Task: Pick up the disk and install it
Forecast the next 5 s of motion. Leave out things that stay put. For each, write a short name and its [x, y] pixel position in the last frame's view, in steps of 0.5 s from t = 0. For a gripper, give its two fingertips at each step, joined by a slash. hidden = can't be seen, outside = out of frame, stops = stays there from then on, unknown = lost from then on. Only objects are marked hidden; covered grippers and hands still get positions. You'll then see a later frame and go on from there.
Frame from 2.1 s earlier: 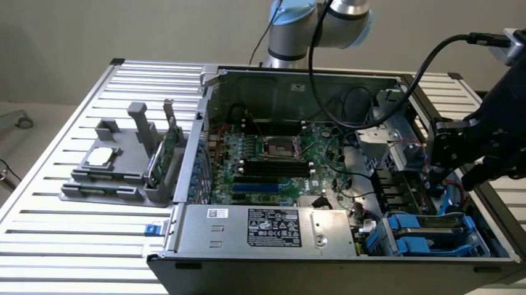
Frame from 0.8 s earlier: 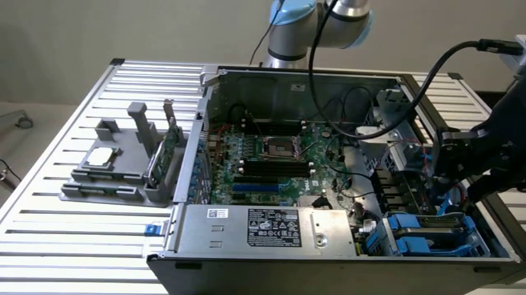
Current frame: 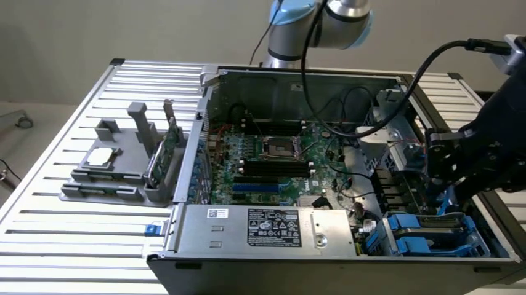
gripper: [456, 194]/[433, 190] [453, 193]/[429, 188] [455, 190]/[431, 185] [460, 184]/[435, 179] [459, 184]/[435, 178] [459, 184]/[435, 178] [459, 186]/[435, 180] [457, 190]/[433, 184] [455, 192]/[431, 187] [456, 192]/[432, 186] [460, 188]/[436, 182]

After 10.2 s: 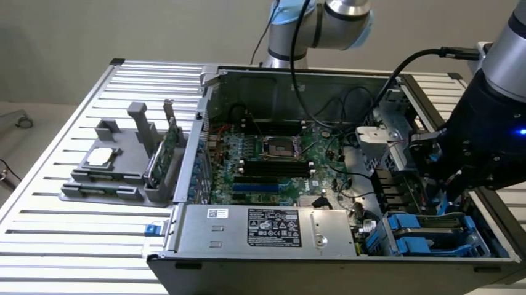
gripper: [448, 194]/[431, 191] [448, 194]/[431, 191] [448, 194]/[431, 190] [445, 192]/[433, 190] [442, 192]/[437, 191] [443, 193]/[438, 192] [441, 190]/[435, 189] [439, 187]/[433, 186] [441, 188]/[435, 187] [444, 192]/[438, 191] [445, 195]/[439, 194]

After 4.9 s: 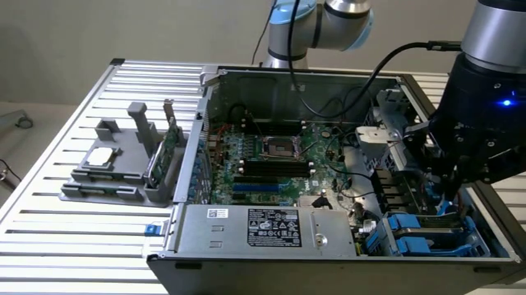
gripper: [445, 195]/[439, 193] [446, 197]/[439, 196] [446, 200]/[439, 199] [444, 205]/[438, 203] [446, 206]/[436, 203] [453, 209]/[428, 201] [453, 210]/[428, 202] [454, 212]/[429, 203] [456, 213]/[431, 203] stops

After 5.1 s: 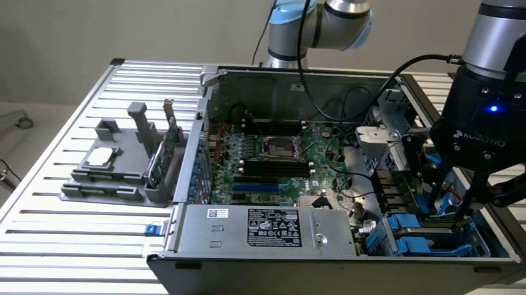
gripper: [457, 215]/[432, 205] [457, 215]/[432, 205] [457, 215]/[432, 205] [457, 216]/[432, 206] [457, 217]/[432, 207] [457, 218]/[432, 207] [457, 217]/[432, 206] [463, 217]/[439, 206] [466, 219]/[441, 208] [465, 222]/[441, 210] [467, 225]/[443, 212]

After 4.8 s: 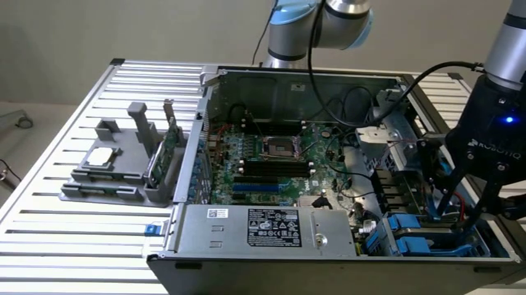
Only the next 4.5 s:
gripper: [466, 224]/[442, 212] [468, 225]/[443, 213] [468, 226]/[444, 213] [468, 227]/[444, 214] [468, 224]/[444, 211] [476, 222]/[451, 208] [483, 220]/[457, 206] [479, 217]/[454, 202] [477, 214]/[452, 199] [481, 218]/[456, 203]

